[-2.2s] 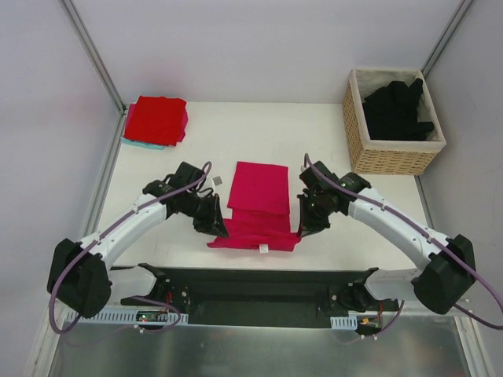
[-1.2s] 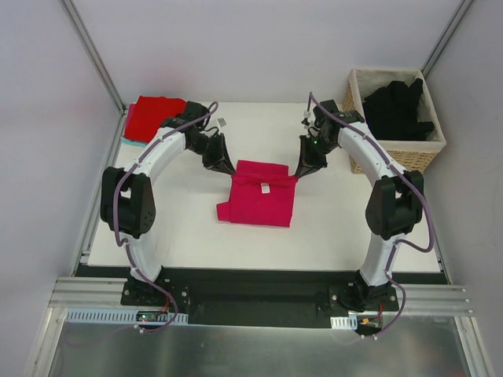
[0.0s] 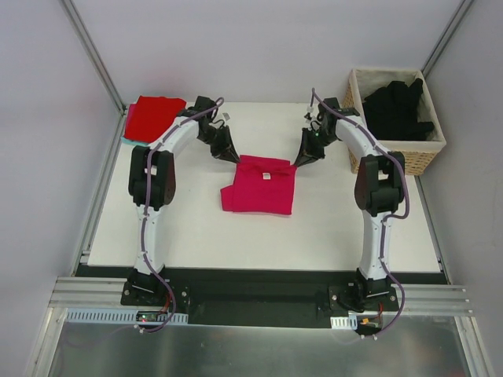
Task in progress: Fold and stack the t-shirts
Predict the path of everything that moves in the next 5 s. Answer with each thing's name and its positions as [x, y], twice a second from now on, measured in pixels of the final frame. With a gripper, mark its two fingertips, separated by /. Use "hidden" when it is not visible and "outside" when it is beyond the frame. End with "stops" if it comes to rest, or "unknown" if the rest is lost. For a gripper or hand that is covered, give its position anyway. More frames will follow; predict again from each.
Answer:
magenta t-shirt: [261, 185] [261, 184] [262, 183] [262, 182] [262, 182] [262, 182] [263, 184] [267, 188] [270, 192] [271, 202] [271, 203]
robot's left gripper: [240, 161]/[240, 160] [241, 161]/[241, 161] [236, 153]/[242, 150] [236, 131]/[240, 129] [257, 200]/[258, 200] [254, 201]/[254, 201] [253, 201]/[254, 200] [253, 203]/[253, 203] [245, 215]/[245, 215] [246, 162]/[246, 161] [216, 171]/[216, 171]
robot's right gripper: [296, 165]/[296, 165] [295, 162]/[295, 162] [292, 151]/[297, 153] [294, 129]/[299, 131] [278, 175]/[278, 175] [272, 188]/[272, 188] [276, 190]/[276, 190] [276, 188]/[276, 188] [280, 201]/[280, 201] [289, 215]/[289, 215] [314, 213]/[314, 213]

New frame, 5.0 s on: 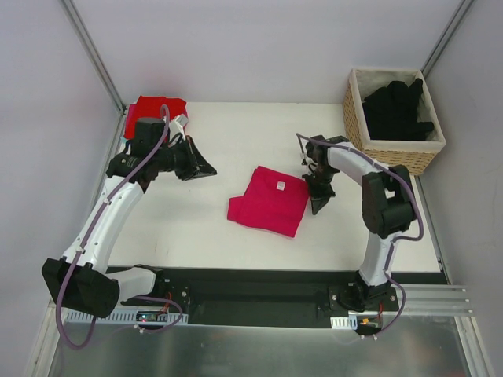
magenta t-shirt: [271, 203] [271, 203] [271, 203] [271, 202] [271, 199] [274, 203] [274, 203] [276, 203] [295, 209] [314, 215] [321, 218]
robot's left gripper: [216, 171]/[216, 171] [216, 175]/[216, 174] [216, 184]/[216, 184] [215, 183]/[216, 183] [215, 183]/[215, 183] [214, 182]/[214, 182] [212, 181]/[212, 181] [211, 180]/[211, 180] [208, 176]/[209, 176] [207, 175]/[208, 175] [202, 171]/[203, 171]
robot's right gripper: [314, 213]/[314, 213] [293, 211]/[293, 211] [280, 226]/[280, 226] [280, 224]/[280, 224] [282, 224]/[282, 224] [290, 212]/[290, 212] [272, 200]/[272, 200] [265, 207]/[265, 207] [275, 212]/[275, 212] [311, 224]/[311, 224] [292, 155]/[293, 155]

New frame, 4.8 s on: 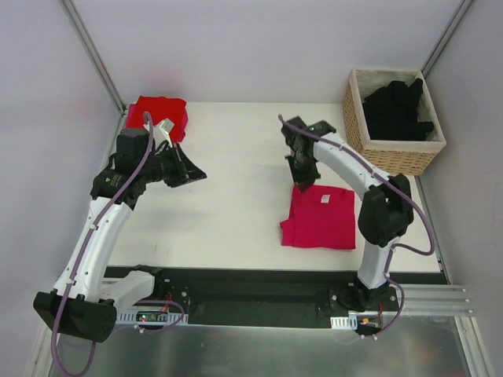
robot's left gripper: [205, 174]/[205, 174] [192, 166]/[193, 165] [167, 135]/[172, 133] [160, 150]/[166, 146] [153, 153]/[156, 148] [157, 151]/[159, 147] [157, 149]/[158, 147] [156, 149]/[157, 146] [154, 147]/[155, 144] stops
robot's right gripper: [302, 191]/[302, 191] [273, 171]/[273, 171] [311, 171]/[311, 171] [321, 183]/[321, 183] [325, 187]/[325, 187] [325, 183]/[325, 183] [322, 183]/[322, 183] [319, 182]/[319, 182] [316, 183]/[316, 183] [312, 177]/[312, 177] [310, 178]/[310, 178]

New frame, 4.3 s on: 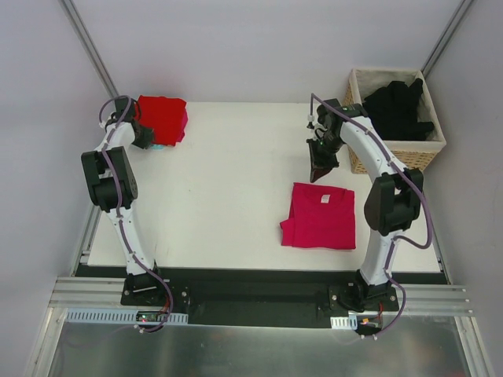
stack of folded red, pink and teal t-shirts: [156, 122] [156, 122] [156, 122] [156, 122] [156, 122] [156, 122] [156, 122] [157, 121] [158, 121] [160, 121] [170, 129]
robot's left gripper: [151, 144]/[153, 141] [151, 145]/[153, 142] [151, 150]/[153, 147] [152, 146]/[154, 144] [154, 148]/[155, 145] [154, 148]/[156, 145] [156, 146]/[156, 146] [158, 148]/[160, 142] [162, 148]/[164, 143] [165, 147]/[165, 146] [186, 153]/[186, 152]

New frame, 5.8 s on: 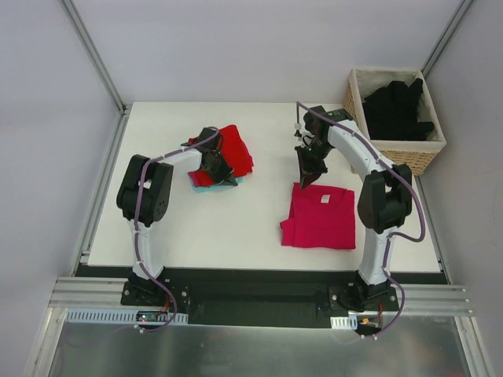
stack of folded red, pink and teal t-shirts: [219, 158] [229, 181] [242, 200] stops
robot's left gripper: [236, 185]/[237, 184] [240, 213]/[240, 212] [251, 231]/[252, 231] [245, 235]/[260, 230] [244, 223]/[259, 219] [254, 225]/[268, 224] [249, 220]/[264, 218] [207, 189]/[222, 182] [205, 197]/[220, 189] [203, 205]/[219, 196] [205, 203]/[221, 194]
robot's right gripper: [302, 188]/[302, 188] [292, 193]/[292, 193] [280, 200]/[280, 200] [284, 198]/[284, 198] [302, 206]/[305, 206] [310, 216]/[318, 218] [314, 215]/[320, 218] [300, 203]/[306, 206] [277, 206]/[283, 208] [276, 199]/[283, 200] [279, 204]/[288, 205]

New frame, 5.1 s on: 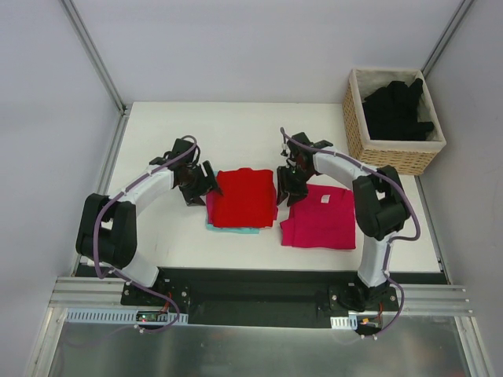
stack of folded red, pink and teal t-shirts: [242, 200] [242, 200] [242, 200] [243, 201] [244, 201] [244, 201] [245, 201] [245, 202] [248, 209] [247, 213] [242, 214]
robot's left gripper: [205, 203]/[222, 193] [223, 188]/[239, 180] [253, 212]/[269, 209] [262, 217]/[277, 215] [273, 215]/[285, 212] [270, 206]/[281, 204] [262, 196]/[262, 196] [257, 205]/[258, 204] [264, 214]/[264, 214] [261, 218]/[262, 218] [252, 208]/[265, 204]
robot's right gripper: [278, 204]/[287, 205] [292, 203]/[302, 203] [307, 208]/[317, 209] [310, 223]/[320, 225] [302, 222]/[312, 224] [301, 218]/[311, 219] [303, 218]/[312, 218] [308, 217]/[317, 218] [309, 214]/[318, 215] [309, 213]/[318, 214] [315, 210]/[325, 212]

